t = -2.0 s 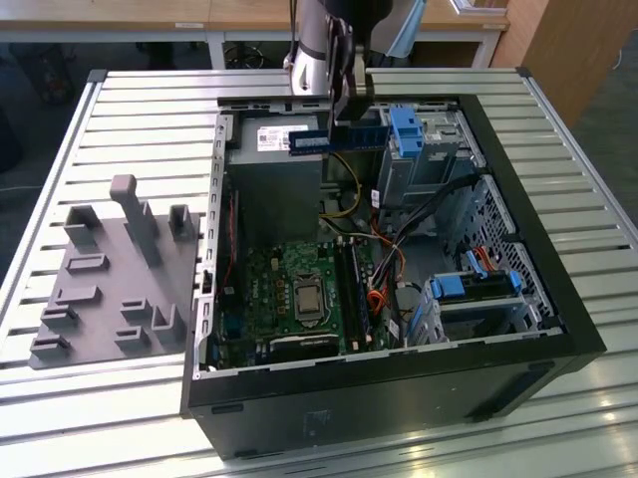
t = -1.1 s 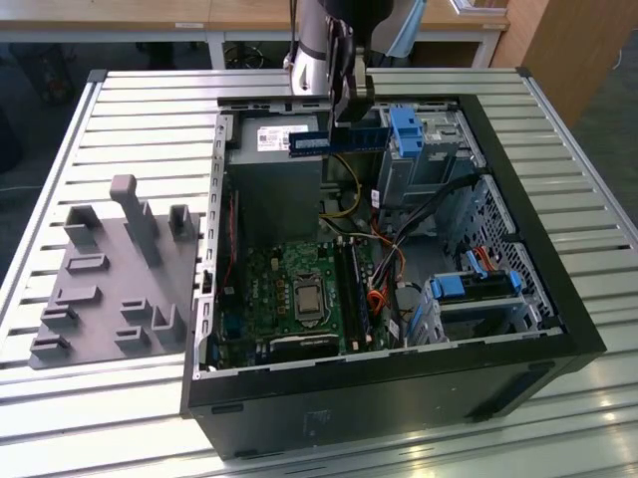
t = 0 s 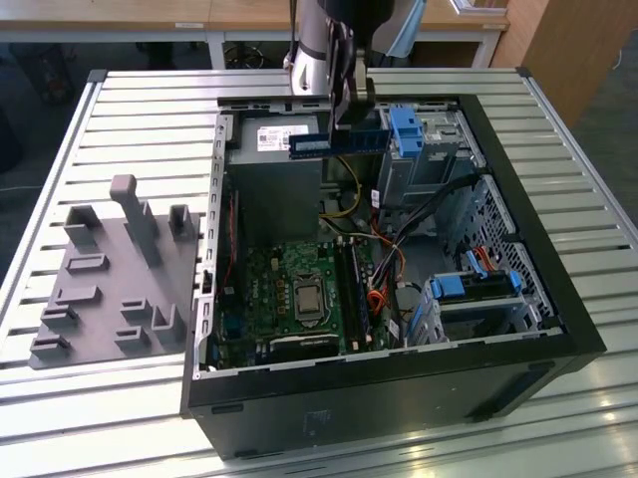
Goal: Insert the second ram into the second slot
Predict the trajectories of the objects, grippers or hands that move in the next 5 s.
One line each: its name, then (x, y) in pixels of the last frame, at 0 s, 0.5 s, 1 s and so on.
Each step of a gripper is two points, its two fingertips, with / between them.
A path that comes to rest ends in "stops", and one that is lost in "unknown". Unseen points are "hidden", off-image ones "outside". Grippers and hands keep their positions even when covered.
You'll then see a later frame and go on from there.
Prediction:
black robot gripper: (339, 146)/(339, 142) (340, 149)/(340, 145) (340, 150)/(340, 146) (340, 152)/(340, 148) (341, 154)/(341, 150) (341, 156)/(341, 151) stops

